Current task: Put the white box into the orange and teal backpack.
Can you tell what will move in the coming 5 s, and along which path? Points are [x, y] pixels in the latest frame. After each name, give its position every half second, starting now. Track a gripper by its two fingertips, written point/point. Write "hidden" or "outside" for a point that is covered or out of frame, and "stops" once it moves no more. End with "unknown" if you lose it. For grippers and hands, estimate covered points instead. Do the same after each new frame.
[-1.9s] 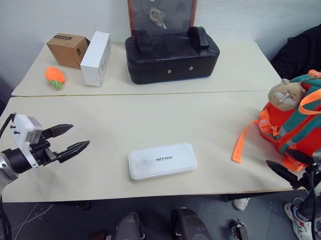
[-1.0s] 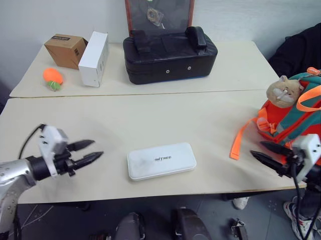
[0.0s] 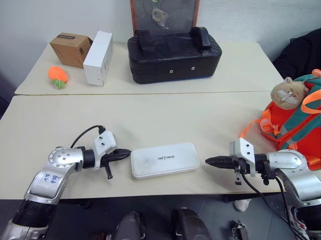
flat white box with logo: [163, 161] [165, 159] [166, 158] [167, 157] [168, 156] [170, 155] [171, 150] [173, 130] [180, 104] [176, 96] [154, 91]
orange and teal backpack: [301, 121] [301, 121] [301, 121] [301, 121] [301, 121] [301, 121] [301, 121] [301, 121] [301, 121] [299, 114] [284, 113]
beige plush hamster keychain: [286, 95] [286, 95] [286, 95] [286, 95] [286, 95] [286, 95] [286, 95] [286, 95] [286, 95] [282, 82] [263, 88]
left gripper: [131, 151]/[131, 152] [131, 151]/[132, 153] [131, 152]/[132, 153] [126, 149]/[129, 153] [142, 153]/[145, 152] [159, 157]/[161, 150] [157, 151]/[159, 148] [155, 135]/[157, 132] [161, 115]/[163, 111] [159, 108]/[160, 105] [141, 102]/[142, 98]
right gripper: [206, 160]/[205, 161] [204, 162]/[204, 163] [203, 164]/[202, 165] [203, 163]/[202, 164] [203, 161]/[202, 163] [203, 160]/[203, 161] [207, 162]/[206, 165] [230, 158]/[226, 164] [286, 140]/[272, 140] [269, 113]/[259, 111] [249, 117]/[244, 116]

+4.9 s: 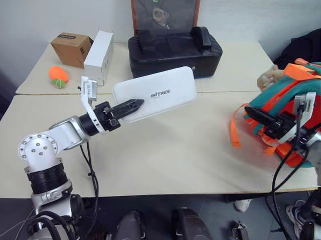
flat white box with logo: [155, 94] [150, 81] [156, 90] [152, 90] [173, 108] hidden hidden hidden hidden hidden hidden
orange and teal backpack: [292, 111] [253, 121] [238, 126] [241, 129] [245, 130] [243, 126] [240, 122] [237, 119] [236, 119] [233, 119] [225, 130]
beige plush hamster keychain: [272, 82] [225, 112] [208, 124] [210, 127] [215, 130] [206, 120] [201, 116] [200, 116] [201, 115] [183, 76] [155, 118]
left gripper: [143, 104]/[144, 101] [133, 93]/[134, 90] [138, 98]/[139, 99] [135, 97]/[136, 100] [156, 112]/[157, 116] [199, 117]/[200, 122] [206, 106]/[206, 122] [187, 89]/[187, 119] [203, 102]/[209, 130] [181, 75]/[183, 84] [152, 112]/[153, 124]
right gripper: [250, 109]/[245, 107] [243, 150]/[239, 152] [238, 164]/[235, 168] [241, 168]/[238, 172] [245, 169]/[242, 173] [238, 164]/[235, 168] [228, 159]/[224, 162] [217, 154]/[214, 157] [215, 152]/[212, 155] [216, 155]/[213, 157] [216, 158]/[213, 160]

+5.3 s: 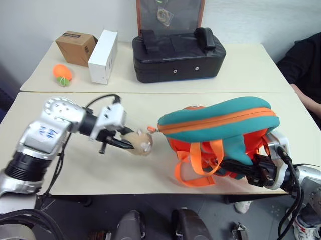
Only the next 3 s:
orange and teal backpack: [220, 136] [230, 125] [221, 127] [226, 123] [227, 121] [226, 130] [230, 130]
beige plush hamster keychain: [137, 143] [157, 104] [135, 115] [142, 117] [154, 143] [156, 135] [160, 146]
left gripper: [135, 134]/[135, 148] [153, 96]/[156, 110] [133, 105]/[133, 121] [139, 107]/[140, 122] [151, 134]/[152, 147] [146, 125]/[148, 138] [114, 125]/[118, 145]
right gripper: [217, 160]/[214, 162] [232, 157]/[229, 158] [237, 158]/[234, 160] [251, 149]/[248, 151] [244, 147]/[241, 148] [229, 166]/[225, 172] [276, 152]/[272, 174]

